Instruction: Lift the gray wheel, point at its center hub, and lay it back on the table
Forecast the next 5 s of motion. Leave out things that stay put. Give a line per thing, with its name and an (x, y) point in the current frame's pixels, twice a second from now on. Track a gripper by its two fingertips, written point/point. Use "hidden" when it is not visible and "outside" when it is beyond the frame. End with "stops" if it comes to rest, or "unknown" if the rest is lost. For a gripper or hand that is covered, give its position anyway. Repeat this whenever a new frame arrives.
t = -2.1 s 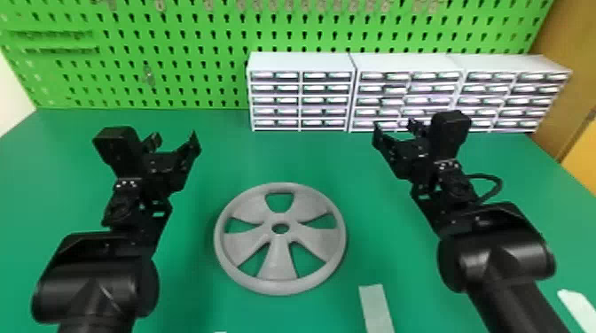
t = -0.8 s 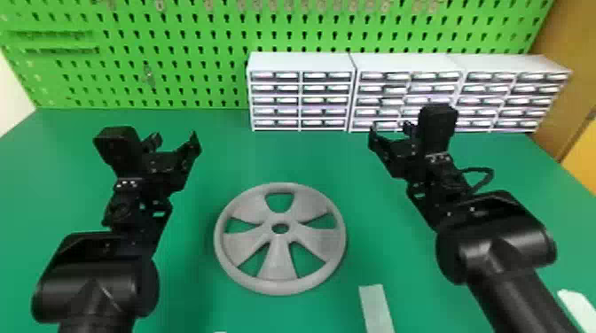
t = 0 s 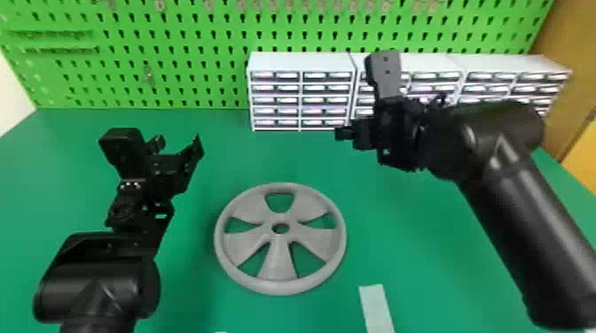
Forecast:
robot's right gripper: (341, 128)/(369, 124) (333, 148)/(360, 144) (332, 165)/(359, 161) (328, 176)/(355, 174) (317, 186)/(343, 182) (312, 205)/(336, 198) (319, 212)/(342, 203) (323, 218)/(345, 208) (321, 220)/(344, 210) (330, 218)/(334, 216) (331, 217)/(335, 216)

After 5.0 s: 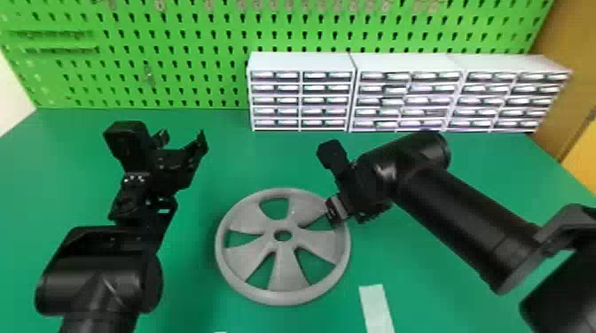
gray spoked wheel: (283, 244) (283, 243) (280, 222) (277, 201) (277, 175) (281, 141) (285, 106) (288, 100) (291, 95) (293, 89) (293, 89)
robot's left gripper: (171, 131)/(203, 131) (171, 132)/(203, 132) (173, 132)/(205, 132) (159, 115)/(194, 112) (175, 109)/(208, 107) (173, 106)/(206, 103) (173, 106)/(206, 103) (174, 105)/(208, 103) (177, 105)/(210, 104) (178, 106)/(211, 104) (192, 102)/(200, 101)
robot's right gripper: (331, 217)/(335, 216) (331, 216)/(335, 215) (328, 215)/(332, 213) (323, 191)/(327, 189) (324, 155)/(328, 154) (330, 117)/(335, 116) (347, 91)/(352, 90) (352, 87)/(357, 87) (359, 84)/(365, 84) (364, 79)/(370, 79) (363, 79)/(368, 79)

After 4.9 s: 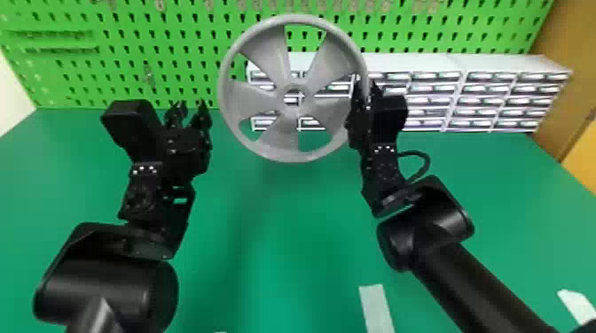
gray spoked wheel: (292, 89) (294, 90) (294, 90) (294, 93) (292, 95) (284, 97) (278, 98) (274, 98) stops
robot's left gripper: (190, 102)/(203, 101) (196, 101)/(197, 101) (211, 107)/(212, 107) (241, 110)/(242, 110) (265, 119)/(266, 119) (270, 117)/(270, 117) (271, 107)/(272, 107) (279, 104)/(280, 104) stops
robot's right gripper: (363, 79)/(369, 79) (364, 79)/(369, 79) (364, 79)/(370, 79) (364, 81)/(369, 81) (360, 82)/(366, 82) (353, 84)/(359, 83) (348, 84)/(354, 84) (344, 84)/(350, 84) stops

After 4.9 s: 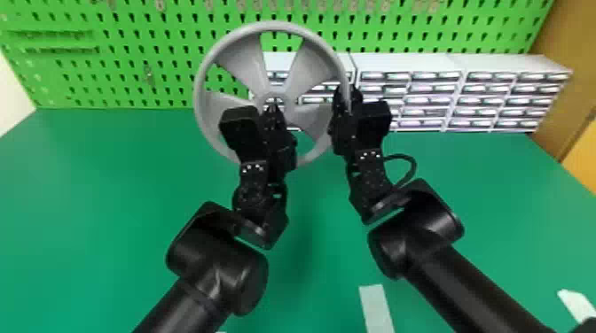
gray spoked wheel: (271, 97) (272, 97) (274, 96) (277, 94) (279, 95) (282, 95) (285, 93) (289, 92) (294, 93) (296, 106) (298, 123)
robot's left gripper: (277, 106)/(277, 106) (277, 106)/(278, 106) (278, 108)/(278, 107) (281, 107)/(282, 107) (280, 110)/(281, 110) (277, 110)/(277, 110) (280, 111)/(281, 111) (265, 105)/(266, 105) (210, 96)/(211, 95) (167, 90)/(168, 89) (155, 92)/(156, 91)
robot's right gripper: (343, 83)/(349, 82) (343, 83)/(349, 82) (344, 82)/(350, 82) (348, 82)/(354, 81) (349, 83)/(355, 82) (352, 83)/(357, 82) (354, 81)/(359, 80) (358, 80)/(364, 80) (363, 82)/(368, 82) (364, 88)/(369, 87) (358, 103)/(363, 102)

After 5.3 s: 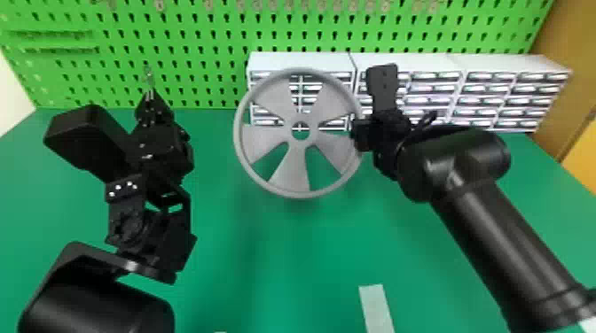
gray spoked wheel: (299, 133) (297, 168) (293, 200) (291, 215) (292, 222) (294, 228) stops
robot's right gripper: (357, 119)/(362, 119) (354, 147)/(358, 146) (346, 183)/(351, 182) (343, 207)/(348, 206) (344, 210)/(348, 209) (347, 214)/(351, 213) (339, 214)/(362, 210) (336, 212)/(365, 208) (336, 202)/(365, 198) (335, 159)/(363, 155) (341, 119)/(372, 116)

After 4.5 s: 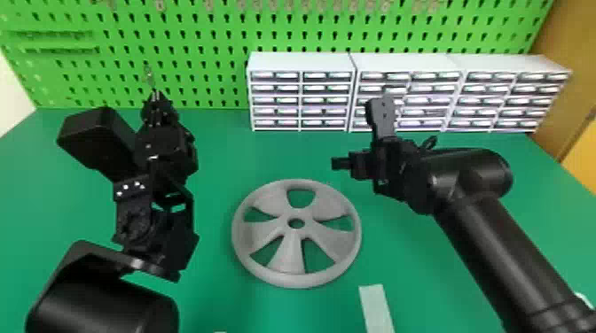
robot's left gripper: (162, 93)/(163, 93) (157, 97)/(162, 96) (138, 110)/(171, 101) (132, 109)/(168, 103) (146, 114)/(180, 108) (163, 115)/(196, 110) (169, 125)/(200, 121) (149, 21)/(186, 23) outside outside outside
robot's right gripper: (335, 159)/(363, 155) (341, 119)/(372, 116) (343, 98)/(376, 96) (343, 90)/(378, 85) (356, 85)/(393, 80) (369, 84)/(407, 78) (375, 88)/(414, 82) outside outside outside outside

